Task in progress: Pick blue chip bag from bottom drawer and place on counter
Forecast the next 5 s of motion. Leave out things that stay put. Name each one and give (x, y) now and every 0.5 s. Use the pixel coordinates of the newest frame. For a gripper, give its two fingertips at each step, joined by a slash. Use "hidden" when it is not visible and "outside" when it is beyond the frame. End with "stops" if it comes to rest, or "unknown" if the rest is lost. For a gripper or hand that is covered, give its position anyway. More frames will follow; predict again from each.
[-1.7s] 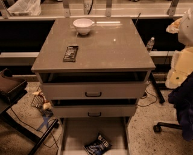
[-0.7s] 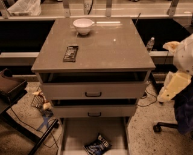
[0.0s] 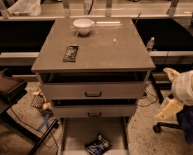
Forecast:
robot gripper: (158, 117)/(164, 70) (156, 123)/(164, 77) (151, 125)/(159, 81) (129, 133)/(142, 96) (117, 138)/(132, 105) (109, 142)/(125, 112) (101, 145)/(119, 119) (96, 147)/(113, 125) (94, 150)/(109, 130) (92, 152)/(105, 135) (93, 151)/(101, 142)

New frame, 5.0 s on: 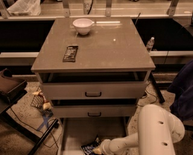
blue chip bag: (95, 148) (94, 148) (95, 145) (97, 139) (99, 133) (105, 126) (111, 120) (111, 117) (112, 105) (114, 87) (119, 58)
robot gripper: (93, 151)/(101, 142) (94, 149)/(99, 143) (96, 144)/(101, 139) (99, 138)/(104, 134) (103, 132)/(107, 128) (109, 125)/(113, 120) (115, 118)/(120, 113) (115, 115)/(120, 110) (117, 103)/(122, 98) (119, 85)/(125, 80) (123, 56)/(129, 51)

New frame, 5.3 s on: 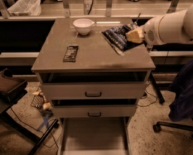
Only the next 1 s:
blue chip bag: (122, 37) (124, 27) (124, 24)
robot gripper: (126, 35)/(132, 31) (128, 26)/(133, 22) (127, 24)/(133, 20)

